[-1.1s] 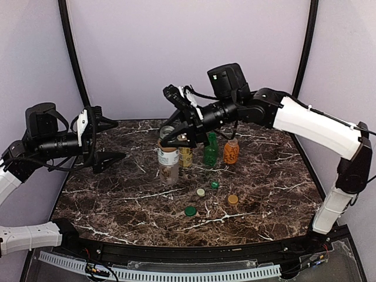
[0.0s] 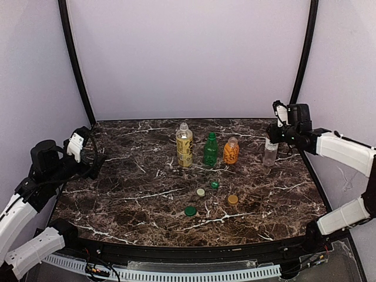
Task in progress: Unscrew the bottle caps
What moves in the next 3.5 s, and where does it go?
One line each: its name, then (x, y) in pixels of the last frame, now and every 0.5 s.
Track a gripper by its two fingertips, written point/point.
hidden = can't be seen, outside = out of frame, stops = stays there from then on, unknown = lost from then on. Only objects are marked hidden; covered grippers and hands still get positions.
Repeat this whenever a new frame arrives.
clear bottle with white label: (271, 147) (260, 148) (254, 148) stops
robot's left gripper: (85, 142)/(106, 156) (77, 146)/(99, 156) (77, 146)/(99, 156) (79, 146)/(100, 157) (79, 146)/(101, 156) (80, 146)/(102, 157) (68, 152)/(90, 156) (69, 166)/(90, 165)
robot's right gripper: (268, 130)/(275, 129) (260, 135)/(267, 134) (253, 134)/(261, 133) (252, 132)/(260, 131) (246, 135)/(265, 132) (249, 122)/(269, 119) (273, 133)/(294, 132) (287, 158)/(307, 163)

